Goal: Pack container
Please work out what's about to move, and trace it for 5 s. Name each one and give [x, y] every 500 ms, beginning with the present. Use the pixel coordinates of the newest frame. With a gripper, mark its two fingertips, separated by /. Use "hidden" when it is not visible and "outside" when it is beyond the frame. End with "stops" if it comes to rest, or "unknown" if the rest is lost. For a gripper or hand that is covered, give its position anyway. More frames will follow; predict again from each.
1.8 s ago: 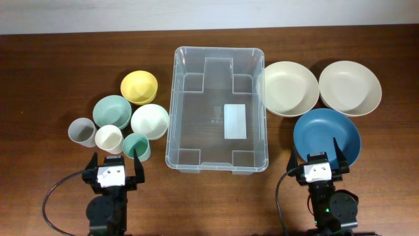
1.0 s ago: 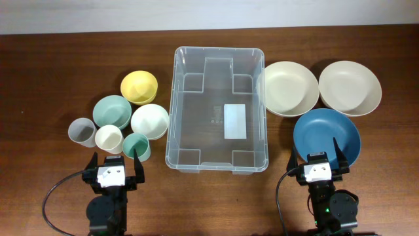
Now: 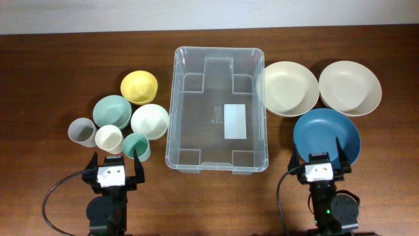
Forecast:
large cream bowl: [350, 88] [350, 88] [350, 88] [350, 88] [350, 88] [350, 88] [350, 88] [352, 87] [356, 82] [371, 67] [305, 61]
robot's right gripper: [297, 144]/[334, 139] [363, 128]/[406, 149] [398, 70]/outside [388, 48]/outside [398, 75]/outside [371, 94]/[397, 109] [364, 94]/[382, 105] [360, 100]/[373, 108] [367, 101]/[367, 101] [396, 79]/[396, 79] [343, 29]/[343, 29]

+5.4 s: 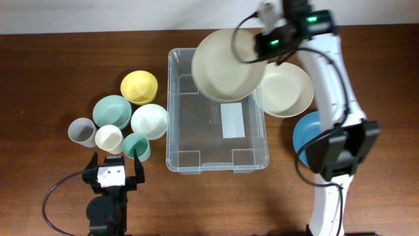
large cream bowl: [228, 66] [211, 82] [214, 97] [219, 109] stops
large cream bowl: [283, 90] [283, 90] [283, 90] [283, 90] [283, 90] [283, 90] [276, 81] [265, 67] [254, 53] [239, 71] [224, 98]
robot's right gripper: [254, 51]/[254, 51] [235, 62]/[235, 62] [226, 72]/[239, 65] [261, 37]/[280, 33] [323, 69]/[342, 74] [297, 98]/[312, 101] [303, 97]/[303, 97] [334, 57]/[334, 57] [294, 35]/[294, 35] [246, 71]/[246, 71] [226, 80]/[248, 70]

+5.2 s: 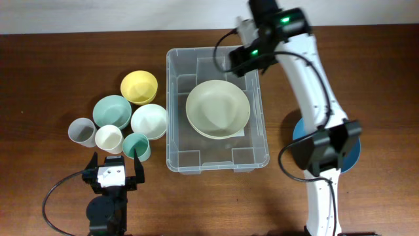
large blue bowl: [327, 142] [327, 142] [327, 142] [327, 142] [327, 142] [327, 142] [319, 138] [340, 87] [302, 40] [239, 72] [215, 91]
robot's right gripper: [239, 68]/[263, 61] [318, 59]/[347, 64] [337, 63]/[365, 73] [371, 92]/[410, 108] [355, 146]/[388, 168] [341, 143]/[366, 162] [335, 150]/[342, 157] [358, 106]/[358, 106] [309, 42]/[309, 42] [250, 74]/[250, 74] [234, 84]/[245, 82]

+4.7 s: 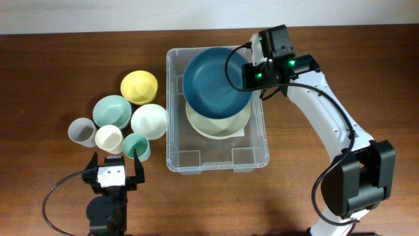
large cream bowl: [219, 109] [219, 109] [219, 109] [219, 109] [218, 107] [217, 103] [217, 99] stops
large cream bowl: [218, 109] [218, 109] [218, 109] [218, 109] [218, 106] [217, 102] [217, 98] stops
large blue bowl: [218, 83] [216, 98] [217, 109] [217, 109] [217, 106] [217, 100] [217, 96] stops
robot's right gripper: [246, 78]/[246, 78] [231, 84]/[246, 81] [232, 96]/[240, 94] [234, 129]/[234, 129] [222, 147]/[222, 147] [221, 148]/[221, 148] [226, 127]/[226, 127] [240, 49]/[251, 47] [359, 14]/[397, 23] [403, 23]/outside [404, 23]/outside

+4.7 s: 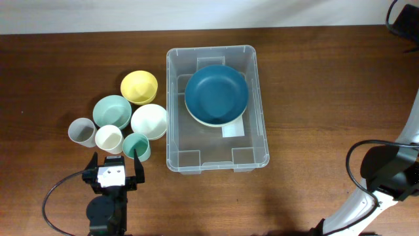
gray cup: [83, 132] [83, 132] [83, 132] [83, 132] [83, 132] [83, 132] [83, 132] [83, 132] [83, 132] [82, 134] [58, 95]
robot's left gripper: [97, 153]/[134, 150] [97, 153]/[134, 150] [68, 145]/[110, 135] [20, 95]/[74, 83] [57, 74]/[102, 69] [31, 125]/[60, 97] [54, 139]/[77, 114] [64, 143]/[82, 124] [74, 144]/[83, 135] [76, 141]/[76, 141] [48, 114]/[48, 114]

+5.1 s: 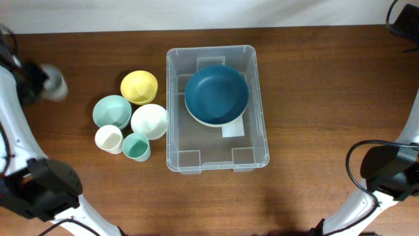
gray cup: [50, 82] [149, 32] [185, 66] [221, 101] [242, 123] [242, 132] stops
robot's left gripper: [42, 87]/[42, 87] [146, 38]/[146, 38] [232, 94]/[232, 94] [234, 108]/[235, 108] [234, 116]/[234, 116] [232, 115]/[240, 120] [214, 81]/[226, 86] [148, 64]/[164, 61] [116, 57]/[148, 50] [83, 41]/[123, 33] [74, 87]/[123, 78]

